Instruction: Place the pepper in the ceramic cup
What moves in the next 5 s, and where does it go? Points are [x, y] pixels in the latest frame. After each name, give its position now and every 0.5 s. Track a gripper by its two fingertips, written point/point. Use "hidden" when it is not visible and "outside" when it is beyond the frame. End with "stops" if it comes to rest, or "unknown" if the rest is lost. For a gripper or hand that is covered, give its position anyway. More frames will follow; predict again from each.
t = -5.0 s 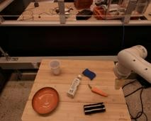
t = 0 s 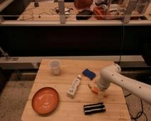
robot's right gripper: [99, 97]/[93, 82] [99, 97]/[93, 83] [99, 98]/[92, 83] [98, 98]/[92, 84] [98, 99]/[91, 85] [97, 99]/[91, 85] [97, 99]/[90, 85] [97, 99]/[90, 86] [95, 97]/[91, 88] [94, 94]/[93, 92] [94, 91]/[93, 91]

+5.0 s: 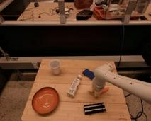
orange toy carrot: [100, 92] [96, 89] [92, 86] [88, 83] [84, 80] [81, 78] [77, 75] [73, 72] [69, 69] [65, 67] [62, 64]
robot's right gripper: [94, 91]/[93, 91] [93, 89]/[93, 89] [93, 87]/[93, 86] [92, 84]/[92, 83] [88, 79]/[87, 78] [83, 75]/[83, 74] [77, 72]/[77, 71] [70, 69]/[70, 68] [65, 68]/[64, 67] [59, 67]/[58, 66] [57, 66]/[57, 66]

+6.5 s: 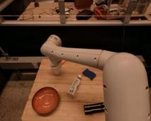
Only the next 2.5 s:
orange toy carrot: [59, 65] [61, 61] [62, 58] [63, 60] [63, 62] [63, 63]
robot's right gripper: [57, 65]/[56, 64] [55, 62]/[54, 61] [55, 60]/[55, 59] [55, 60]/[55, 59] [56, 61]/[56, 60] [56, 61]/[57, 60]

